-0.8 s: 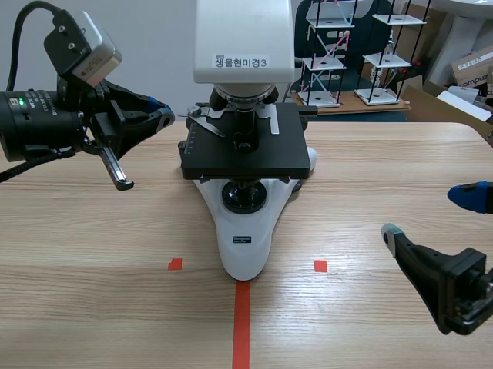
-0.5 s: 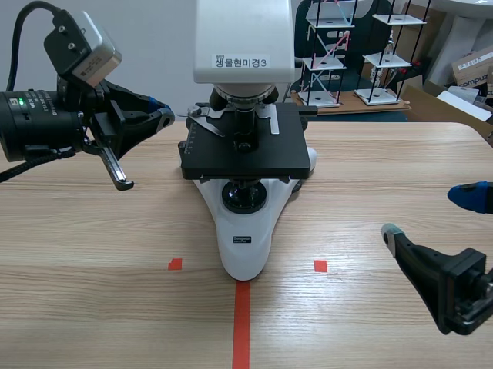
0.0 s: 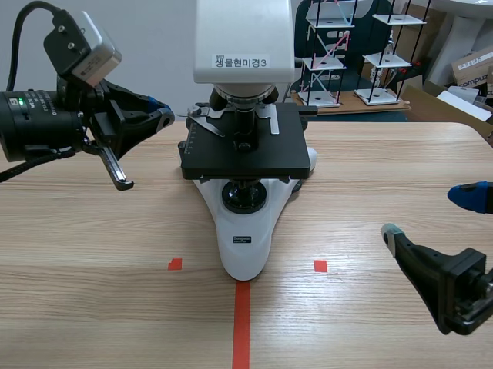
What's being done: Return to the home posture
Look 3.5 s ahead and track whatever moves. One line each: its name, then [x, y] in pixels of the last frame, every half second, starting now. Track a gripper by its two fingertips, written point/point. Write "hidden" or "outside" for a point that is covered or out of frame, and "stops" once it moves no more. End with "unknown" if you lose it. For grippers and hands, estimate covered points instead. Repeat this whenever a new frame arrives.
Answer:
robot's left gripper: [170, 117]/[170, 117] [107, 110]/[107, 110] [38, 174]/[40, 175] [24, 208]/[72, 245] [8, 212]/[63, 249] [4, 208]/[61, 245] stops

